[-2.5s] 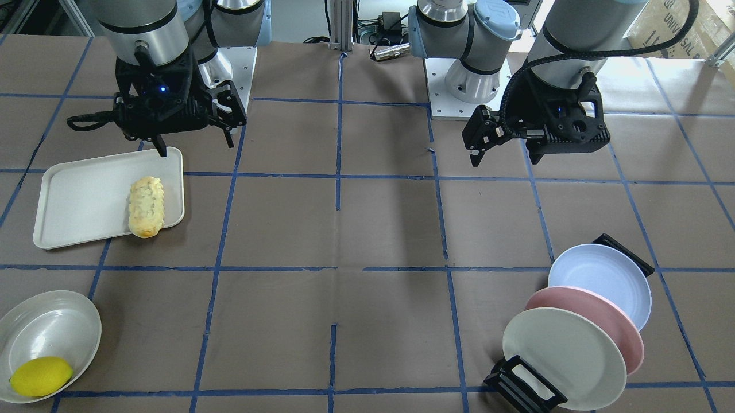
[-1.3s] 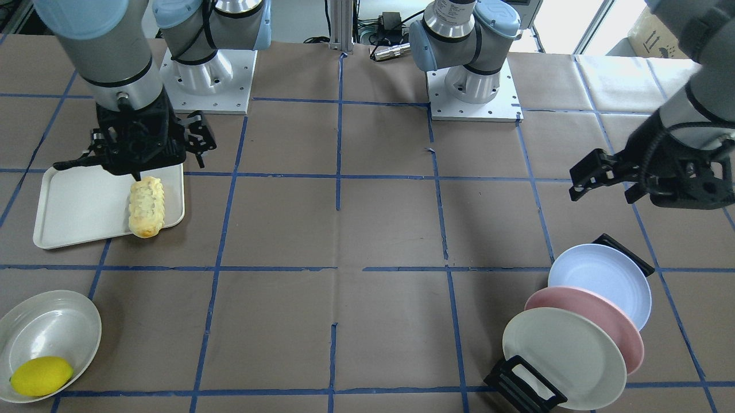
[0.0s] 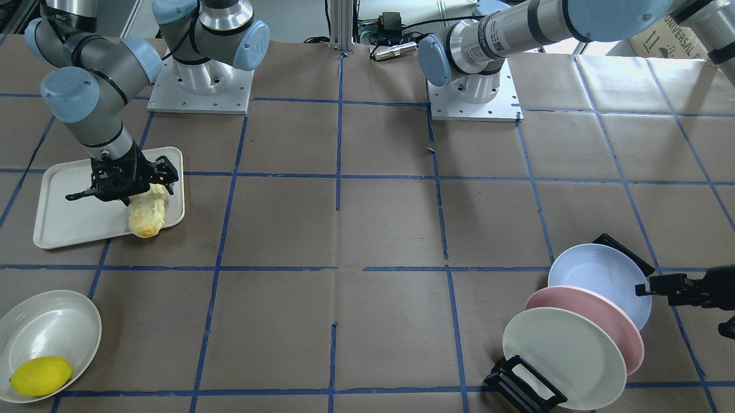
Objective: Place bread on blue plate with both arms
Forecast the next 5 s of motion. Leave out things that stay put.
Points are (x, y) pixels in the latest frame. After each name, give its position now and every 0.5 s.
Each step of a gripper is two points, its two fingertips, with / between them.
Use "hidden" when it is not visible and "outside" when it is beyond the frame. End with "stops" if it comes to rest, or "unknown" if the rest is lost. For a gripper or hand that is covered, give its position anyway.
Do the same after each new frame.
yellow bread: (146, 206) (147, 213) (163, 198) (180, 180) (193, 171) (203, 168) (207, 167) (207, 168) (219, 184) (236, 206) (254, 229)
blue plate: (599, 288) (599, 288) (601, 286) (603, 284) (597, 261) (585, 223) (520, 219) (424, 234) (377, 247) (356, 260) (334, 273)
robot's left gripper: (668, 301)/(637, 291) (640, 304)/(617, 296) (629, 299)/(623, 297) (638, 296)/(635, 294) (646, 281)/(643, 280) (644, 236)/(641, 235) (560, 202)/(556, 201) (460, 230)/(456, 229) (395, 255)/(390, 254) (372, 268)/(367, 267) (393, 271)/(370, 268)
robot's right gripper: (169, 193)/(128, 203) (163, 200)/(140, 205) (131, 198)/(124, 200) (161, 169)/(154, 169) (214, 145)/(207, 145) (217, 144)/(211, 144) (216, 144)/(209, 145) (216, 146)/(210, 146) (217, 147)/(211, 147) (219, 148)/(213, 149) (245, 179)/(239, 180)

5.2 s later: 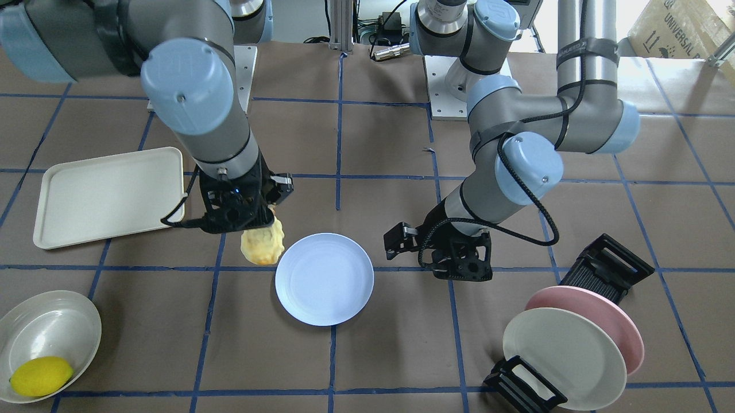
yellow bread: (262, 239) (294, 269) (325, 299) (319, 294) (316, 292) stops
robot's left gripper: (425, 261)/(387, 257) (477, 219)/(430, 219) (488, 199)/(437, 199) (487, 196)/(435, 195) (493, 193)/(441, 193) (547, 164)/(494, 166) (555, 151)/(502, 153) (548, 161)/(493, 162) stops
robot's right gripper: (265, 207)/(259, 208) (310, 270)/(304, 271) (335, 274)/(313, 278) (335, 274)/(290, 281) (287, 258)/(235, 266) (213, 208)/(155, 214) (207, 158)/(147, 164) (219, 139)/(163, 145) stops

